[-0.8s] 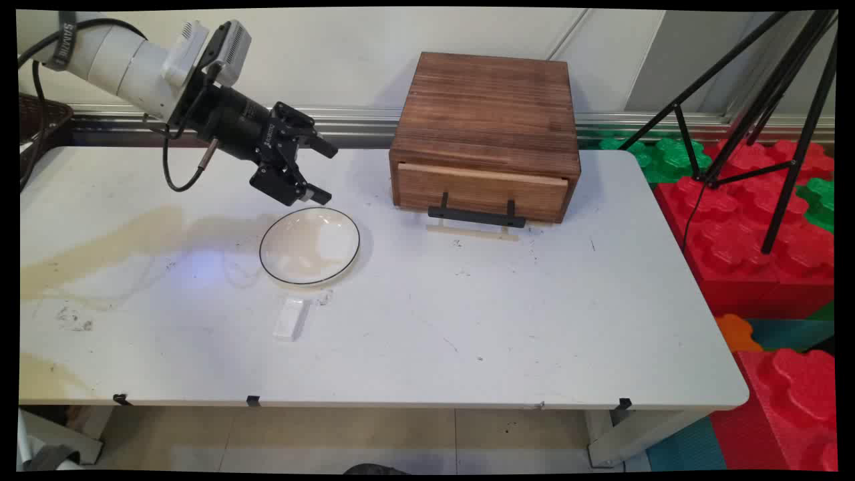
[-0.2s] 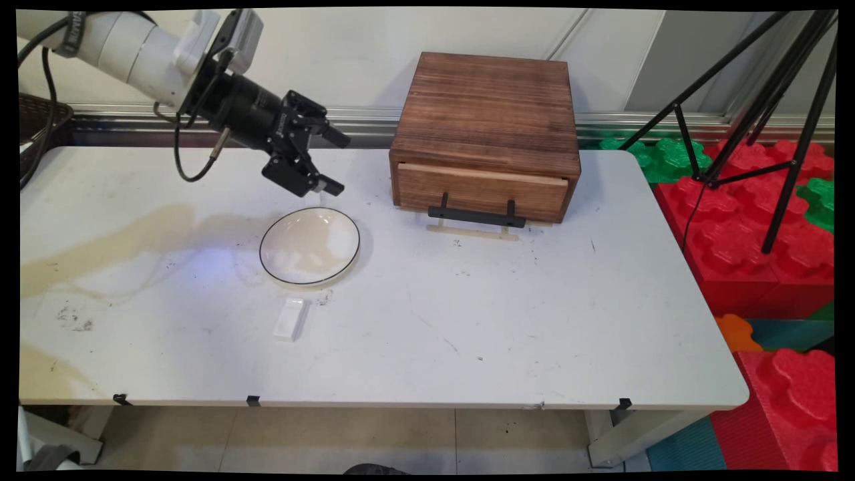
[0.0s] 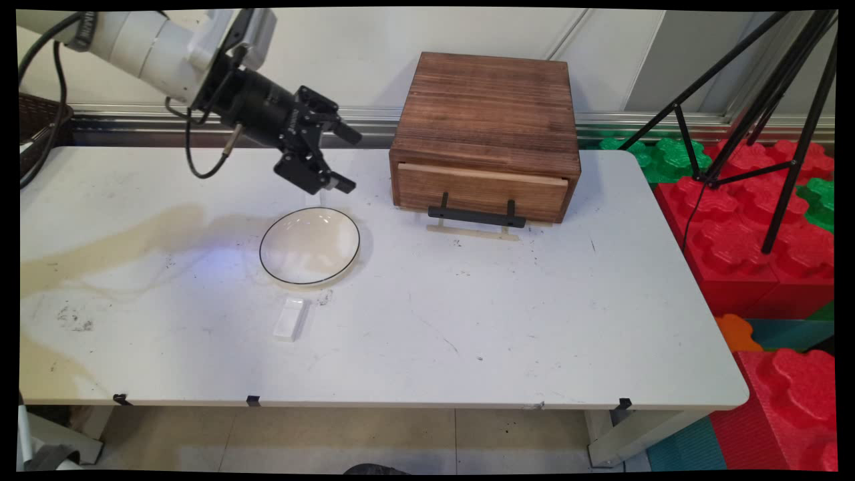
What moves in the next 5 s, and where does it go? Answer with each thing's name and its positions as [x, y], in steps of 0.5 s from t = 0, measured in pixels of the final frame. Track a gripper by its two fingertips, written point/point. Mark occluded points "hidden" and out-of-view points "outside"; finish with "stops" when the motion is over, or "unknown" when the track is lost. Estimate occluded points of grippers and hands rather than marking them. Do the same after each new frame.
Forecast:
wooden drawer with black handle: [481, 194] [481, 194] [481, 194] [481, 194] [481, 194] [481, 194] [481, 196] [481, 198] [481, 201] [481, 207] [480, 214]
white cutlery rest block: hidden hidden hidden hidden hidden hidden hidden hidden [510, 180] [509, 189] [509, 199]
black robot gripper: [359, 139]/[353, 187] [393, 143]/[388, 192] [425, 162]/[422, 210] [445, 178]/[441, 226] [462, 192]/[458, 239] [468, 202]/[462, 248] [468, 210]/[463, 256] [468, 218]/[463, 265] [467, 226]/[463, 274] [467, 238]/[463, 288] [466, 252]/[462, 304]

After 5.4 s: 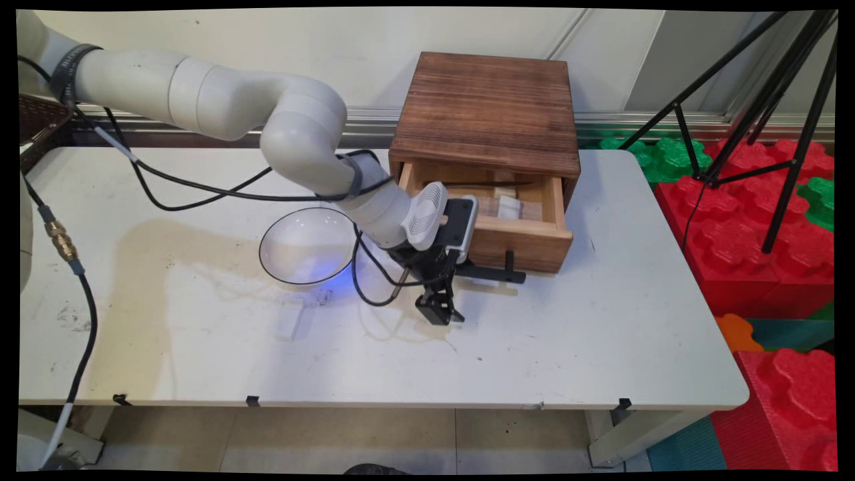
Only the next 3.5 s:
wooden drawer with black handle: [480, 219] [480, 227] [479, 236] [478, 243] [477, 250] [477, 256] [476, 262] [476, 265]
metal table knife: [477, 183] [476, 195] [475, 207] [474, 219] [473, 230] [473, 239] [472, 246] [472, 250]
thin metal fork: hidden hidden hidden hidden [481, 275] [479, 287] [478, 295] [478, 299]
white cutlery rest block: [504, 182] [504, 192] [503, 203] [502, 213] [502, 222] [502, 231] [502, 238] [502, 240]
white cutlery rest block: [509, 210] [508, 223] [507, 238] [506, 252] [506, 263] [505, 274] [505, 282] [505, 286]
black robot gripper: [466, 265]/[462, 319] [466, 281]/[461, 338] [466, 298]/[458, 358] [467, 316]/[455, 377] [469, 333]/[453, 394] [470, 347]/[453, 410] [470, 357]/[452, 423] [469, 362]/[450, 430]

